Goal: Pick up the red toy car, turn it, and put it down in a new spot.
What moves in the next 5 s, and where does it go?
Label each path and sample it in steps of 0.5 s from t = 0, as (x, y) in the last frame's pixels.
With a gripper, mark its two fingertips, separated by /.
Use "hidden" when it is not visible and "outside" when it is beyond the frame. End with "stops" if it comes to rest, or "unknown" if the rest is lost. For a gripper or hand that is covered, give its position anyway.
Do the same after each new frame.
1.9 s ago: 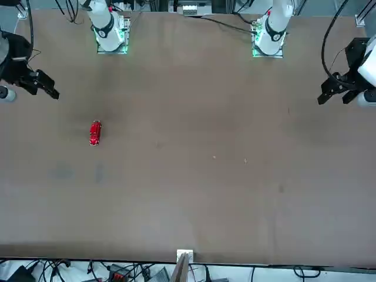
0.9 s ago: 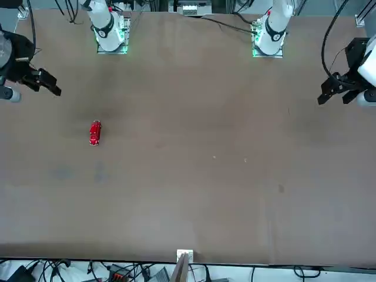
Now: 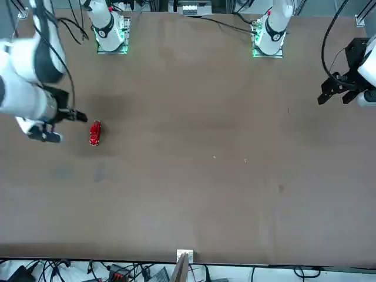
red toy car: (95, 133) (95, 133) (95, 133) (95, 133) (95, 133) (95, 133) (88, 133) (72, 137) (50, 150) (28, 160) (15, 167)
left gripper: (86, 120)/(67, 119) (99, 130)/(81, 130) (102, 131)/(85, 130) (104, 132)/(88, 131) (103, 133)/(89, 132) (101, 133)/(90, 132) (94, 133)/(83, 132) (78, 137)/(67, 134) (55, 154)/(43, 147) (30, 168)/(24, 155) (16, 175)/(14, 160)

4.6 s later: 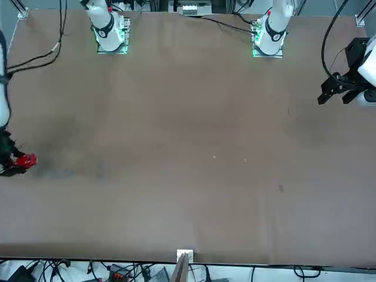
red toy car: (22, 163) (13, 169) (12, 169) (13, 169) (15, 170) stops
left gripper: (23, 171)/(19, 156) (13, 176)/(12, 162) (11, 175)/(12, 162) (11, 176)/(14, 162) (12, 177)/(15, 164) (13, 178)/(16, 164) (13, 178)/(17, 163) (12, 180)/(18, 161) (4, 177)/(9, 156) outside (35, 151)/(23, 132)

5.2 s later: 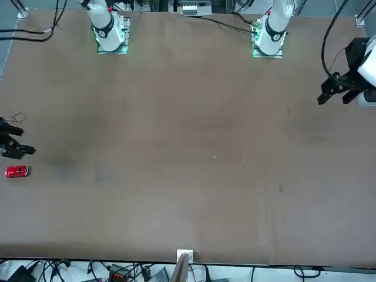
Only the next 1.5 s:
left gripper: (35, 151)/(23, 132) (44, 133)/(28, 121) (54, 115)/(34, 109) (63, 96)/(39, 98)

